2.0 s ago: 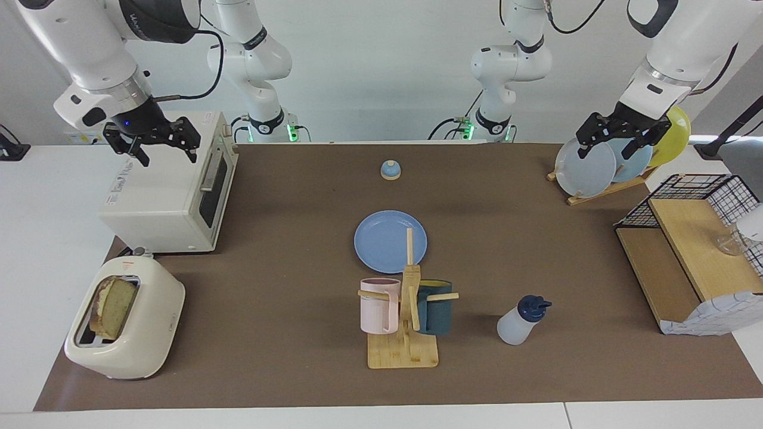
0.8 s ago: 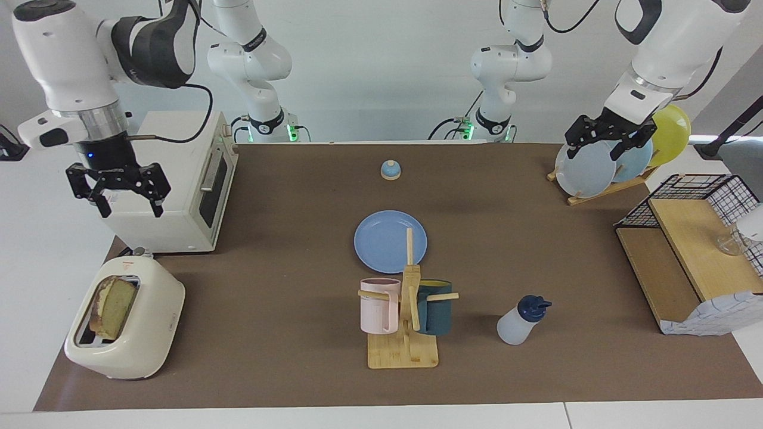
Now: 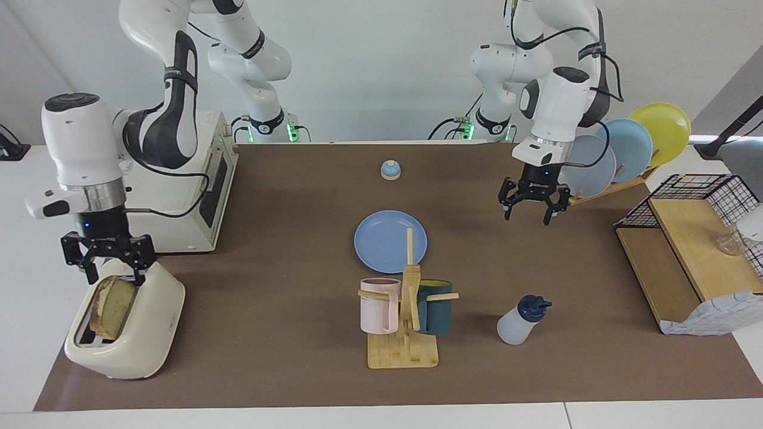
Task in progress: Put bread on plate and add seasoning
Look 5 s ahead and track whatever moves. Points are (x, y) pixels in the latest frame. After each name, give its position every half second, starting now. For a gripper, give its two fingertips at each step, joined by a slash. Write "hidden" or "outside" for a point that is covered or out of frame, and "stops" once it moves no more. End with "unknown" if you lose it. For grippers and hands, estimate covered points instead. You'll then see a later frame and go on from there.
slice of bread: (113, 310) (113, 310) (112, 305) (130, 255) (237, 229) (337, 223) (396, 228) (401, 233) (396, 233) (390, 235) (386, 239)
squeeze bottle with blue cap: (521, 321) (521, 321) (521, 321) (521, 321) (521, 321) (521, 321) (521, 321) (521, 321) (526, 322) (534, 322) (527, 272)
robot's left gripper: (510, 219)/(546, 223) (498, 251)/(532, 254) (490, 273)/(524, 276) (490, 288)/(524, 287) (490, 305)/(526, 303) (498, 318)/(535, 315) (503, 323)/(539, 320) (502, 325)/(538, 322) (514, 331)/(535, 328) (523, 330)/(541, 328) (523, 295)/(544, 299)
robot's right gripper: (95, 283)/(140, 284) (99, 293)/(122, 294) (106, 288)/(111, 287) (115, 234)/(120, 234) (223, 212)/(227, 211) (332, 211)/(335, 210) (392, 214)/(395, 213) (397, 222)/(400, 221) (388, 221)/(390, 220) (370, 225)/(388, 221) (350, 230)/(384, 223)

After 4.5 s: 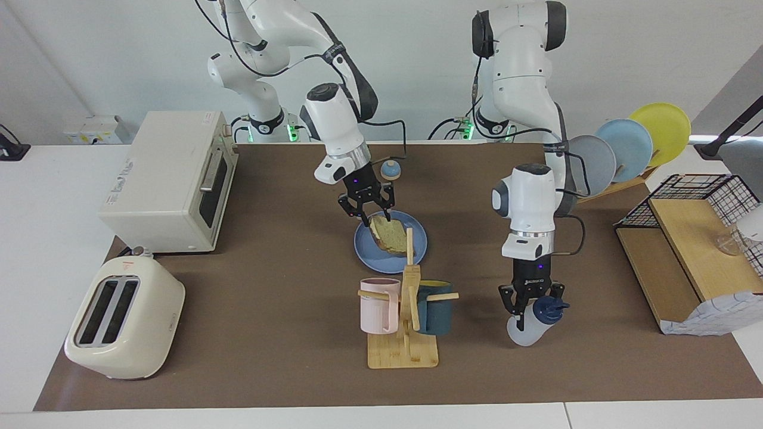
squeeze bottle with blue cap: (534, 322) (526, 271) (519, 220) (486, 190) (468, 173) (464, 167) stops
robot's left gripper: (523, 329)/(541, 328) (523, 293)/(543, 297) (510, 221)/(526, 233) (473, 185)/(484, 198) (464, 170)/(470, 183) stops
robot's right gripper: (370, 226)/(388, 221) (350, 231)/(383, 223) (349, 228)/(384, 220) (360, 203)/(396, 193) (380, 163)/(407, 154) (409, 145)/(428, 138) (427, 139)/(442, 134) (430, 144)/(442, 139) (433, 143)/(439, 141) (435, 142)/(437, 142) (432, 146)/(434, 145)

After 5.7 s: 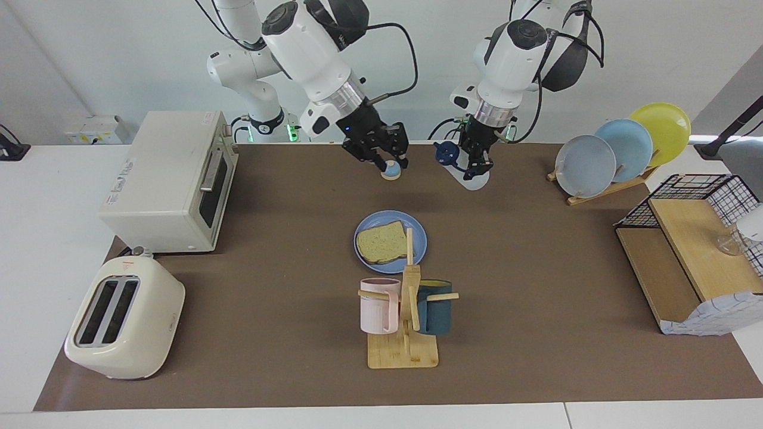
squeeze bottle with blue cap: (464, 166) (474, 169) (466, 185) (450, 196) (448, 203) (451, 204) (452, 206) (447, 208) (448, 218) (432, 209) (447, 217)
robot's left gripper: (462, 166)/(468, 179) (475, 170)/(482, 182) (469, 185)/(475, 196) (456, 194)/(459, 205) (460, 197)/(462, 208) (459, 200)/(462, 210) (462, 201)/(463, 211) (442, 198)/(440, 208) (460, 217)/(457, 227) (439, 205)/(435, 214) (456, 214)/(453, 224)
robot's right gripper: (387, 170)/(405, 166) (253, 195)/(290, 192) (184, 161)/(226, 161) (164, 157)/(208, 158) (154, 157)/(197, 158) (152, 158)/(197, 157) (151, 163)/(195, 162) stops

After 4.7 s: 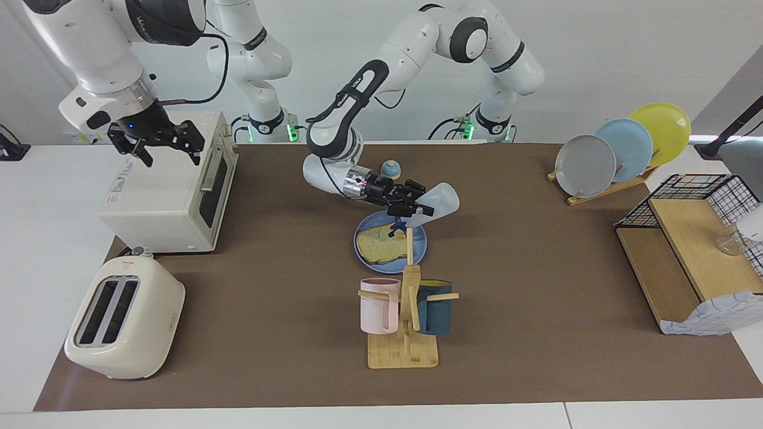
squeeze bottle with blue cap: (430, 206) (460, 225) (474, 219) (489, 223) (521, 243) (525, 269) (520, 283) (515, 295) (516, 302) stops
robot's left gripper: (440, 204)/(435, 213) (468, 221)/(466, 231) (481, 214)/(485, 224) (498, 224)/(512, 231) (515, 247)/(534, 252) (513, 276)/(533, 277) (514, 287)/(533, 288) (504, 303)/(521, 305) (504, 310)/(522, 311) (504, 311)/(522, 312) (497, 306)/(534, 307)

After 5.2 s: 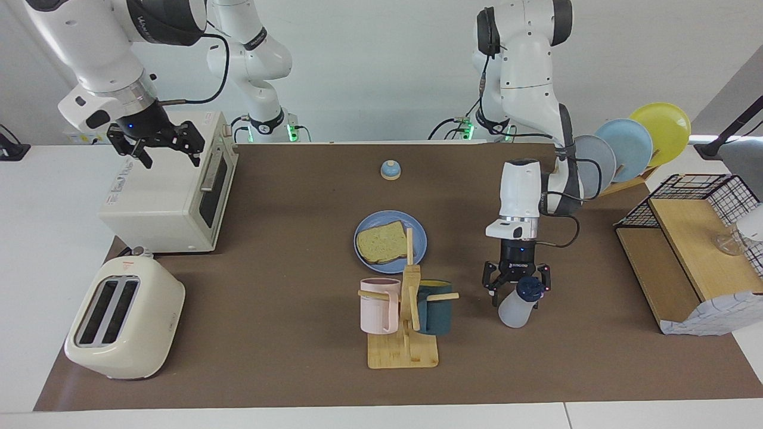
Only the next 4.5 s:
robot's left gripper: (497, 306)/(534, 307) (501, 299)/(537, 300) (493, 258)/(527, 262) (452, 234)/(486, 239) (451, 215)/(489, 213) (509, 169)/(551, 169) (582, 153)/(625, 156) (580, 150)/(623, 154) (584, 150)/(628, 151) (590, 140)/(630, 139)

